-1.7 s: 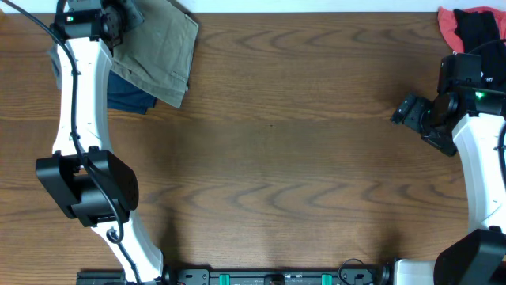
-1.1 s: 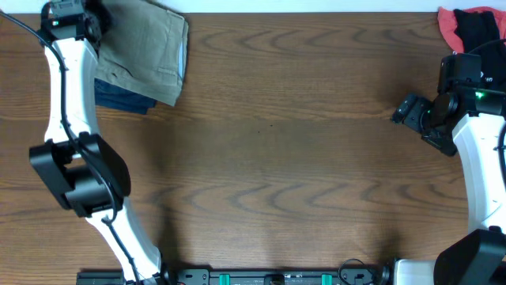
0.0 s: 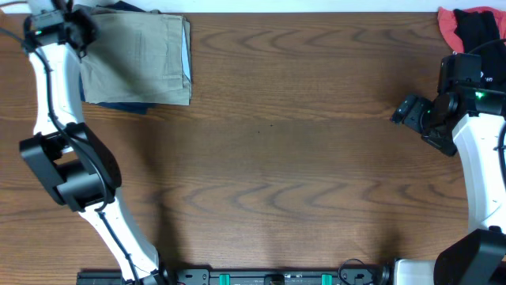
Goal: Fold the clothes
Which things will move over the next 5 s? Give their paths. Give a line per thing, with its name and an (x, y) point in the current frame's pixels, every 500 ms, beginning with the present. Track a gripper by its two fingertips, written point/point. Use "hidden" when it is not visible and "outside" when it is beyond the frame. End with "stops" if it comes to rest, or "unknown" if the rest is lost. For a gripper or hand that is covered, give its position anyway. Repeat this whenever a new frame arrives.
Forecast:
robot's left gripper: (88, 25)/(91, 24) (103, 27)/(103, 27) (87, 56)/(88, 55) outside (120, 45)/(132, 39) (98, 27)/(128, 9) (104, 67)/(136, 50) (104, 101)/(134, 84) (76, 73)/(109, 51) (92, 102)/(126, 78) (94, 122)/(137, 108)

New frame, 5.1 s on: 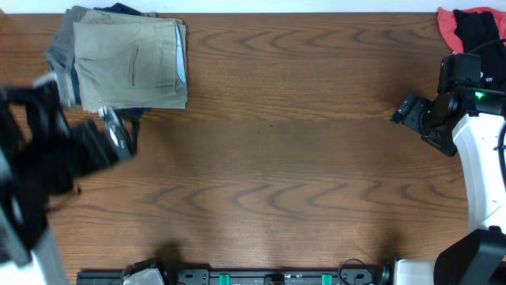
robot's left gripper: (93, 134)/(139, 123) (112, 192)/(159, 184) (114, 195)/(161, 186) (155, 155)/(197, 171) (158, 153)/(199, 166) (155, 154)/(196, 164) (138, 158)/(180, 160) stops
robot's right gripper: (399, 117)/(436, 140) (399, 117)/(436, 140) (399, 117)/(436, 140) (399, 117)/(436, 140) (399, 117)/(436, 140) (399, 117)/(436, 140) (399, 117)/(436, 140) (399, 117)/(436, 140) (399, 117)/(436, 140) (402, 114)/(440, 137) (420, 108)/(464, 133)

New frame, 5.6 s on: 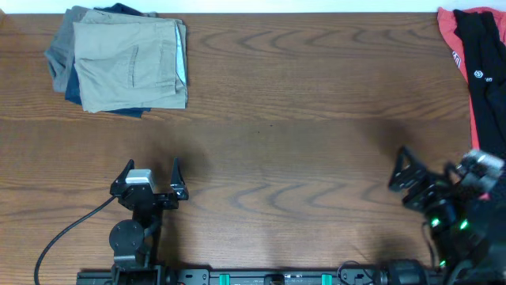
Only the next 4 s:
robot's right gripper: (402, 145)/(446, 160) (383, 156)/(422, 162) (378, 153)/(416, 158) (364, 160)/(409, 157) stops

